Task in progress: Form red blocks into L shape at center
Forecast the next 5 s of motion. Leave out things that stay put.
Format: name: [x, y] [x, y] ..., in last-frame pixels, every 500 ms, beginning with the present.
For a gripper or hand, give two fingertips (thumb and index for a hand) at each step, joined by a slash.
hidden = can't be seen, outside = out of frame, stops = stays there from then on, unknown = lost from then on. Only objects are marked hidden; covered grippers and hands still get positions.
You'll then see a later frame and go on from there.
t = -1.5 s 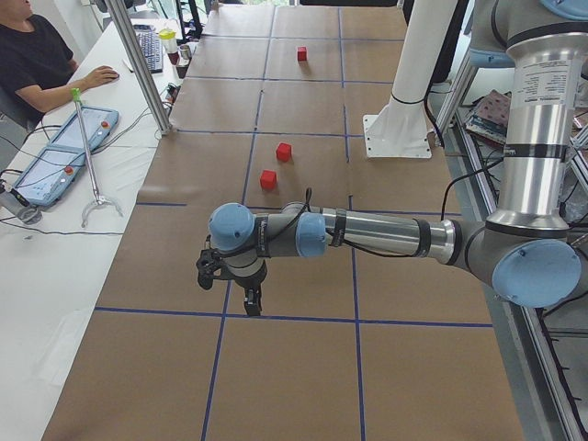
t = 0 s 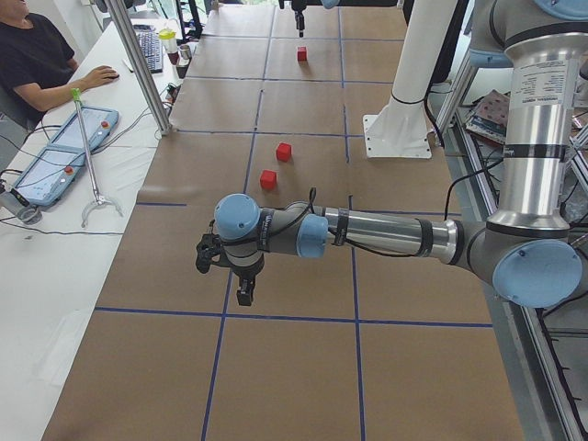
red cube: [301, 54] [301, 54] [301, 55] [301, 55] [301, 56] [300, 57] [298, 72] [297, 95] [296, 120] [297, 129] [298, 131]
robot's left gripper: [249, 299]/[255, 267] [249, 299]/[254, 267] [248, 297]/[253, 265] [246, 294]/[252, 262] [246, 293]/[252, 262] [245, 292]/[252, 260] [245, 287]/[252, 256] [246, 286]/[253, 255] [246, 284]/[253, 253] stops
robot's right gripper: [303, 40]/[300, 32] [305, 50]/[304, 41] [303, 55]/[302, 46] [302, 58]/[302, 50] [302, 58]/[303, 51] [301, 58]/[300, 53] [298, 74]/[298, 69] [298, 108]/[299, 102] [295, 129]/[298, 122] [297, 134]/[299, 127] [297, 134]/[299, 127]

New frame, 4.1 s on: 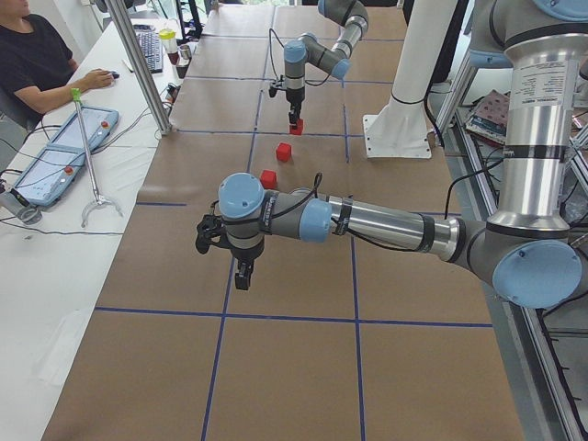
robot's left gripper: [246, 284]/[253, 252] [247, 282]/[254, 250] [249, 281]/[255, 250] [248, 281]/[255, 249] [247, 273]/[253, 242] [248, 216]/[253, 190] [266, 170]/[271, 150] [283, 156]/[290, 140] [282, 156]/[290, 142] stops
robot's right gripper: [295, 131]/[298, 124] [297, 134]/[299, 127] [297, 134]/[300, 127] [298, 134]/[300, 126] [296, 129]/[300, 118] [292, 96]/[296, 88] [294, 74]/[298, 67] [299, 70]/[303, 62] [300, 70]/[304, 63] stops

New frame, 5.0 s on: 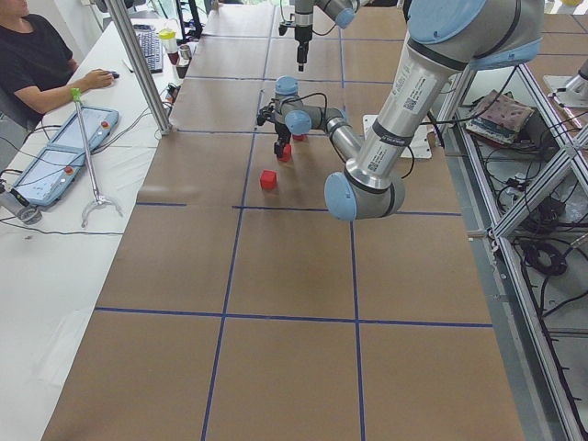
red cube: [284, 152] [282, 143] [279, 135] [279, 129] [284, 130] [285, 130] stops
robot's left gripper: [280, 158]/[287, 145] [280, 152]/[285, 143] [272, 137]/[275, 129] [279, 132]/[281, 124] [284, 133]/[285, 125] [285, 133]/[287, 125] [288, 134]/[289, 126] [288, 134]/[290, 125] [288, 134]/[290, 122] [284, 129]/[287, 114] [270, 146]/[275, 131]

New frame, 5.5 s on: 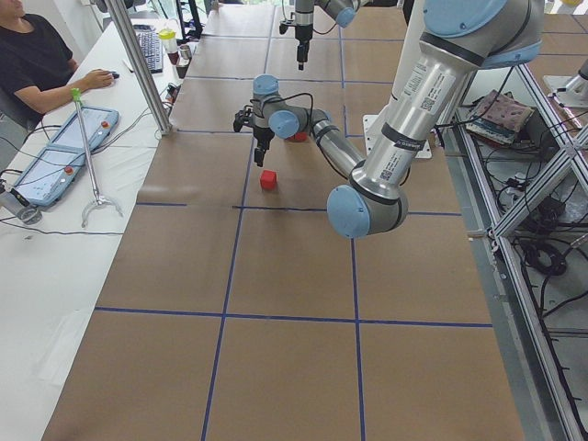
red cube: [268, 180] [268, 180] [268, 180] [268, 180] [268, 180] [268, 178] [266, 169] [264, 160] [266, 153] [273, 148] [281, 142]
robot's left gripper: [261, 166]/[267, 150] [258, 178]/[264, 162] [261, 183]/[266, 167] [267, 185]/[273, 169] [266, 185]/[271, 171] [264, 185]/[269, 172] [264, 186]/[269, 173] [263, 178]/[266, 168] [265, 152]/[261, 142] [280, 141]/[271, 135] [285, 142]/[274, 138]

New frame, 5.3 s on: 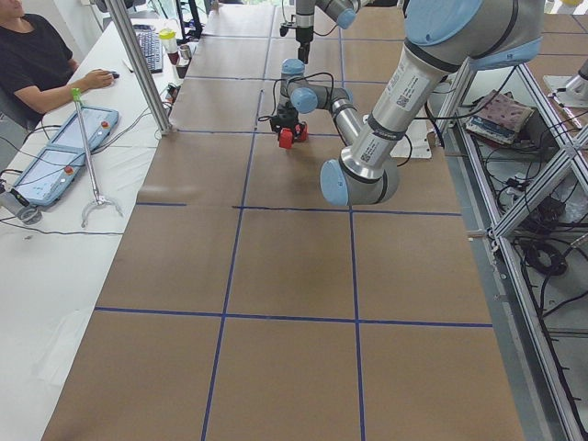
robot's left gripper: [292, 143]/[280, 140] [296, 142]/[284, 140] [296, 141]/[284, 140] [295, 140]/[283, 139] [294, 140]/[282, 139] [295, 141]/[282, 140] [298, 137]/[278, 135] [298, 130]/[278, 125] [302, 131]/[284, 120] [297, 155]/[285, 139] [279, 193]/[276, 172]
robot's right gripper: [303, 74]/[306, 67] [303, 74]/[307, 67] [303, 74]/[307, 67] [303, 74]/[307, 67] [303, 74]/[307, 67] [303, 74]/[307, 67] [303, 74]/[307, 67] [303, 74]/[306, 67] [295, 67]/[300, 59] [284, 49]/[289, 43] [284, 31]/[287, 25]

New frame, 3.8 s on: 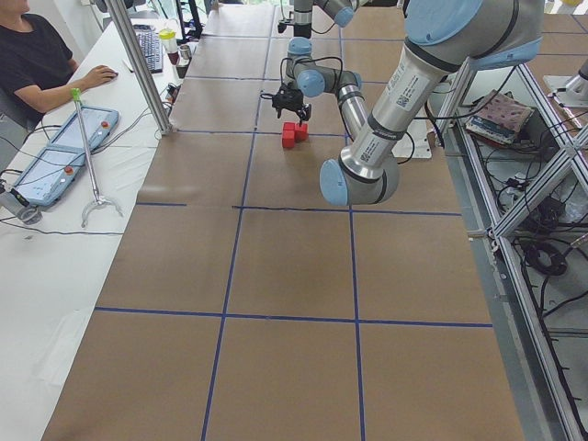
person's hand: [107, 70]/[118, 74] [106, 69]/[117, 73] [106, 69]/[117, 73] [106, 69]/[117, 73] [106, 69]/[117, 73] [106, 69]/[117, 73] [106, 70]/[118, 73] [107, 70]/[118, 74] [107, 70]/[118, 74] [105, 67]/[117, 70] [102, 61]/[114, 61]
robot's left gripper: [300, 127]/[280, 119] [302, 143]/[287, 128] [290, 177]/[283, 158] [262, 219]/[264, 196] [247, 267]/[255, 239] [249, 295]/[257, 263] [258, 304]/[264, 272] [265, 312]/[270, 279] [267, 314]/[272, 282] [268, 317]/[273, 285] [270, 321]/[275, 288]
robot's right gripper: [300, 71]/[304, 64] [288, 58]/[293, 51] [284, 39]/[288, 33] [283, 21]/[286, 15] [286, 10]/[287, 3] [297, 11]/[298, 3] [299, 11]/[300, 3] stops

